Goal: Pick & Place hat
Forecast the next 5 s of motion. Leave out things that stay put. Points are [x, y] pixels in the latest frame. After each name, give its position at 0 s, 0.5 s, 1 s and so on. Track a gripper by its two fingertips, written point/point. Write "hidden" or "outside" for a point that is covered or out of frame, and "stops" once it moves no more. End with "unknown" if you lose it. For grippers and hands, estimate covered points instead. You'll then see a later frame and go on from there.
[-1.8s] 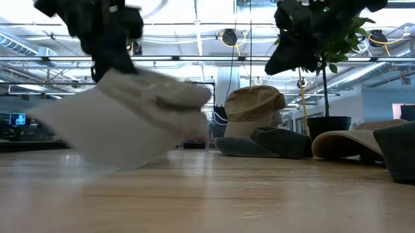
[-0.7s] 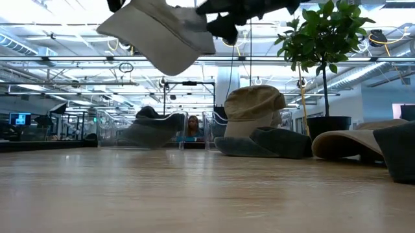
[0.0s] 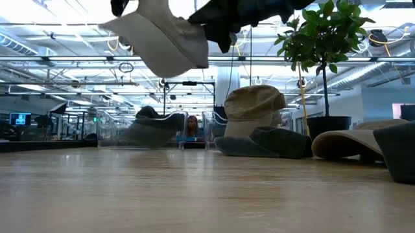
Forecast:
beige baseball cap: [163, 38] [176, 63] [213, 66] [230, 84] [233, 111] stops
robot's left gripper: outside [157, 18]/[159, 7] [122, 33]/[127, 23] [111, 37]/[116, 30] [111, 40]/[116, 33] [111, 39]/[116, 33] [112, 39]/[117, 32] [124, 39]/[128, 34] [144, 38]/[146, 31] [179, 27]/[182, 15] [194, 30]/[198, 19]
robot's right gripper: [185, 18]/[185, 30] [191, 33]/[191, 34] [219, 39]/[219, 40] [230, 61]/[230, 61] [232, 88]/[232, 87] [231, 92]/[232, 92] [243, 85]/[251, 86] [245, 52]/[256, 57] [273, 56]/[281, 60] [315, 60]/[317, 62] [351, 74]/[351, 74]

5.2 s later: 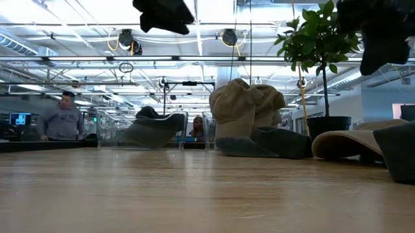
charcoal baseball cap: [403, 153] [403, 153] [403, 153] [404, 153] [395, 144] [333, 89] [271, 41] [220, 29] [213, 33] [214, 37] [202, 37]
robot's left gripper: [187, 34]/[191, 24] [152, 51]/[153, 43] [123, 62]/[121, 54] [124, 61]/[122, 53] [128, 56]/[127, 46] [132, 53]/[132, 42] [138, 43]/[139, 32] [148, 10]/outside outside outside [199, 20]/[209, 3]
robot's right gripper: [362, 73]/[362, 73] outside outside outside outside [369, 87]/[369, 88] [278, 32]/[278, 33] [242, 15]/[242, 15] [235, 23]/[236, 24] [238, 29]/[239, 30] [233, 27]/[234, 28]

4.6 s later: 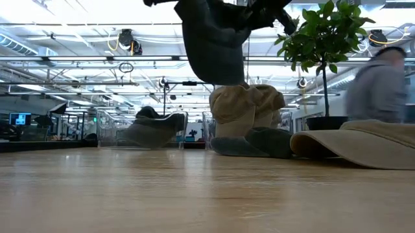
charcoal baseball cap: [214, 38] [199, 37] [184, 36] [169, 36] [158, 57] [152, 79] [150, 100] [146, 108] [145, 114] [144, 118] [144, 117]
robot's left gripper: outside [199, 21]/[209, 5] [203, 13]/[204, 12] [174, 5]/[175, 5] [160, 35]/[160, 35] [158, 61]/[158, 61] [155, 84]/[155, 84] [145, 90]/[145, 90] [151, 93]/[151, 93] [143, 105]/[143, 105] [140, 106]/[140, 106]
robot's right gripper: [238, 29]/[239, 30] [231, 24]/[232, 24] [229, 20]/[232, 26] [237, 29]/[243, 43] [225, 40]/[234, 57] [221, 44]/[230, 59] [221, 46]/[230, 60] stops

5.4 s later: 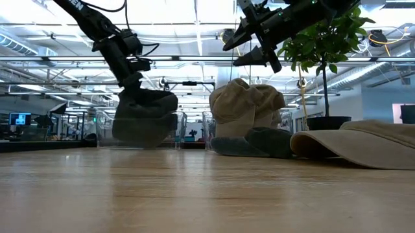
tan baseball cap: [364, 144] [364, 144] [364, 144] [364, 144] [364, 144] [364, 144] [364, 144] [364, 144] [364, 144] [364, 144] [353, 144]
robot's left gripper: [143, 103]/[144, 103] [139, 100]/[145, 100] [135, 65]/[144, 63] [149, 20]/[149, 20] [153, 19]/[153, 19] [132, 40]/[132, 40] [103, 45]/[102, 45] [99, 40]/[98, 40] [105, 46]/[104, 45] [110, 50]/[109, 49] [117, 41]/[117, 40]
robot's right gripper: [222, 49]/[231, 63] [222, 49]/[231, 62] [221, 47]/[230, 61] [238, 35]/[242, 44] [246, 44]/[247, 45] [252, 32]/[252, 32] outside [355, 60]/[355, 60] outside outside [392, 132]/outside

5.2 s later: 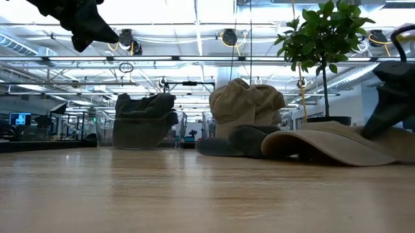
tan baseball cap: [344, 144] [342, 144] [279, 68] [233, 39] [211, 50] [216, 74] [226, 88] [227, 106] [226, 110] stops
robot's left gripper: [119, 41]/[119, 41] [125, 48]/[125, 48] [124, 50]/[124, 49] [122, 47]/[122, 47] [121, 48]/[121, 47] [120, 47]/[120, 46] [118, 48]/[118, 47] [118, 47]/[118, 47] [118, 46]/[118, 46] [119, 45]/[119, 45] [132, 25]/[131, 23]
robot's right gripper: [365, 141]/[392, 165] [367, 149]/[368, 150] [313, 38]/[313, 39] [247, 0]/[247, 0] [221, 26]/[221, 26] [221, 61]/[221, 60] [232, 63]/[232, 63] [231, 92]/[231, 91] [234, 97]/[234, 96] [247, 90]/[251, 87] [258, 54]/[264, 57]

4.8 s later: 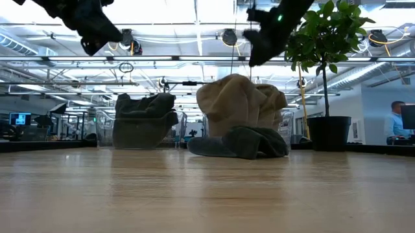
dark grey-green baseball cap: [241, 143] [241, 143] [241, 143] [241, 143] [242, 142] [254, 143] [257, 144] [267, 140] [285, 130] [272, 95] [193, 49]
robot's left gripper: [122, 40]/[122, 39] [149, 26]/[149, 25] [180, 59]/[181, 48] [179, 125]/[199, 107] [196, 140]/[215, 124] [197, 146]/[217, 128] [202, 142]/[220, 124] [211, 152]/[230, 132] [236, 131]/[240, 125] [236, 66]/[236, 65] [161, 18]/[161, 17]
robot's right gripper: [251, 66]/[257, 65] [278, 72]/[280, 73] [295, 92]/[295, 92] [300, 96]/[300, 96] [302, 96]/[302, 97] [302, 96]/[302, 96] [302, 96]/[302, 96] [300, 93]/[301, 94] [298, 90]/[299, 90] [305, 90]/[305, 90] [294, 79]/[294, 79]

